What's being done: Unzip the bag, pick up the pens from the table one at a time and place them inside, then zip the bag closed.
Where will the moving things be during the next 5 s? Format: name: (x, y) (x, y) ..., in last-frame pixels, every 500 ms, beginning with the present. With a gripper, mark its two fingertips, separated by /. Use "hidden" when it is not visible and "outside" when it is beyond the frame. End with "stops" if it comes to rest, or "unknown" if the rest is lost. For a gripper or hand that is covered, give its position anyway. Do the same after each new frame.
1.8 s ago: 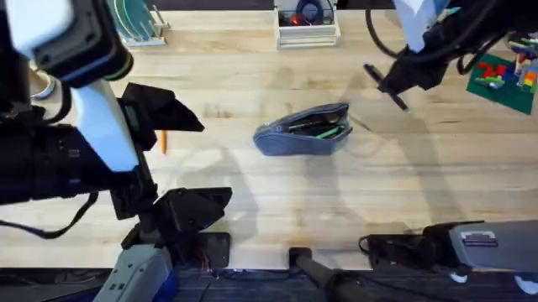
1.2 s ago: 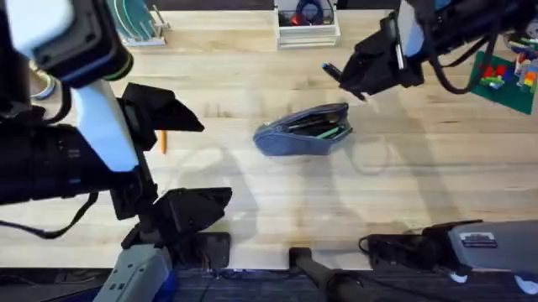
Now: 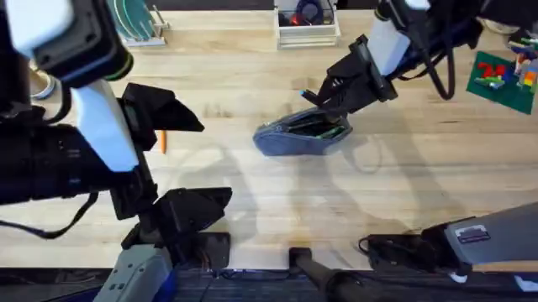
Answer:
black pen with teal tip: (324, 105) (323, 112) (314, 122) stops
robot's left gripper: (204, 130)/(229, 184) (204, 130)/(229, 184) (204, 130)/(229, 184) (204, 130)/(229, 184) (204, 130)/(229, 184) (204, 130)/(229, 184) (204, 130)/(229, 184) (204, 130)/(229, 184) (204, 130)/(229, 184) (202, 112)/(229, 166) (146, 108)/(193, 133)
robot's right gripper: (319, 105)/(319, 104) (317, 111)/(316, 109) (324, 130)/(308, 92) (324, 130)/(308, 92) (338, 121)/(337, 82) (371, 104)/(394, 73) (390, 125)/(421, 90) (395, 140)/(427, 104) stops

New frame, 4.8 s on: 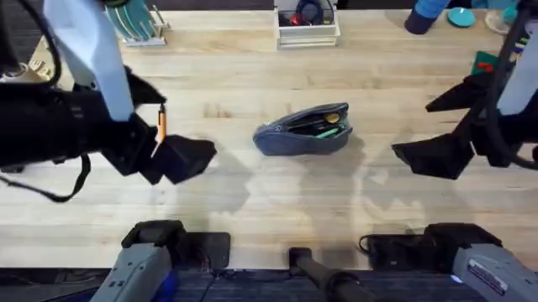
orange pen: (162, 128) (162, 128) (162, 128) (162, 128) (162, 128) (164, 128) (169, 128) (171, 128) (176, 106) (203, 69) (270, 66)
robot's left gripper: (169, 100)/(210, 138) (144, 111)/(190, 128) (157, 116)/(198, 121) (140, 114)/(180, 110) (145, 125)/(183, 119) (150, 130)/(185, 124) (170, 125)/(170, 125) (170, 126)/(170, 126) (173, 109)/(173, 109) (197, 62)/(197, 62) (275, 64)/(275, 64)

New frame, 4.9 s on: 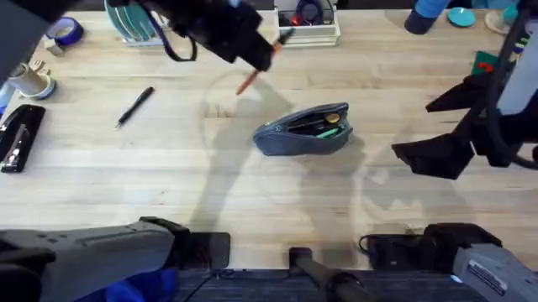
orange pen: (265, 62) (292, 82) (319, 102) (327, 119) (313, 120) (310, 119) (308, 118) stops
robot's left gripper: (262, 61)/(262, 61) (321, 74)/(321, 75) (340, 105)/(340, 105) (327, 119)/(327, 119) (304, 121)/(304, 121) (297, 115)/(303, 128) (292, 105)/(308, 138) (294, 88)/(311, 123) (259, 63)/(284, 95) (209, 65)/(244, 96) (150, 76)/(195, 96)

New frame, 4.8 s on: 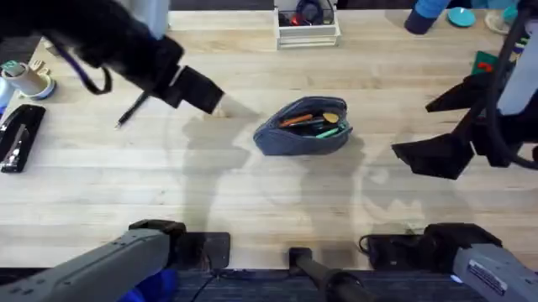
black pen: (135, 107) (135, 107) (135, 107) (135, 107) (135, 107) (135, 107) (135, 107) (136, 107) (139, 108) (144, 111) (147, 110)
robot's left gripper: (168, 74)/(210, 99) (128, 76)/(176, 96) (113, 77)/(155, 98) (112, 88)/(146, 105) (128, 91)/(156, 106) (133, 95)/(160, 108) (135, 97)/(161, 109) (135, 97)/(161, 109) (153, 101)/(153, 101) (153, 101)/(153, 101) (157, 104)/(157, 104)

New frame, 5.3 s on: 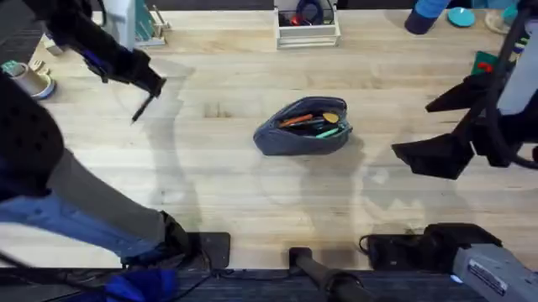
black pen: (149, 101) (177, 81) (246, 82) (285, 90) (323, 97) (321, 105) (308, 113) (306, 117) stops
robot's left gripper: (156, 91)/(156, 91) (181, 68)/(181, 68) (252, 70)/(252, 70) (318, 84)/(318, 84) (342, 86)/(342, 86) (334, 97)/(334, 98) (317, 108)/(317, 108) (310, 110)/(317, 120) (304, 103)/(323, 131) (300, 109)/(319, 137) (301, 107)/(320, 136)

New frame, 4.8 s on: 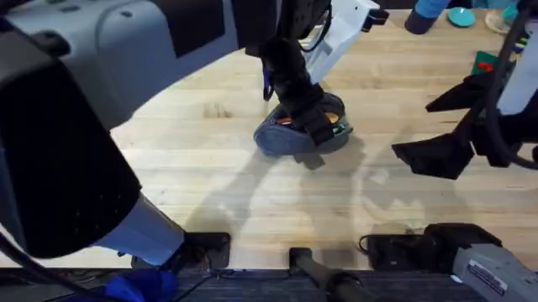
robot's left gripper: (299, 109)/(319, 138) (305, 97)/(324, 130) (278, 92)/(295, 141) (237, 93)/(260, 146) (225, 130)/(246, 176) (237, 131)/(251, 176) (229, 124)/(243, 168) (234, 123)/(248, 165) stops
robot's right gripper: (395, 143)/(427, 107) (395, 143)/(427, 107) (395, 143)/(427, 108) (395, 143)/(427, 108) (395, 143)/(427, 107) (395, 143)/(427, 107) (393, 141)/(424, 105) (364, 130)/(380, 103) (318, 116)/(328, 99) (290, 131)/(302, 115) (270, 131)/(284, 117)

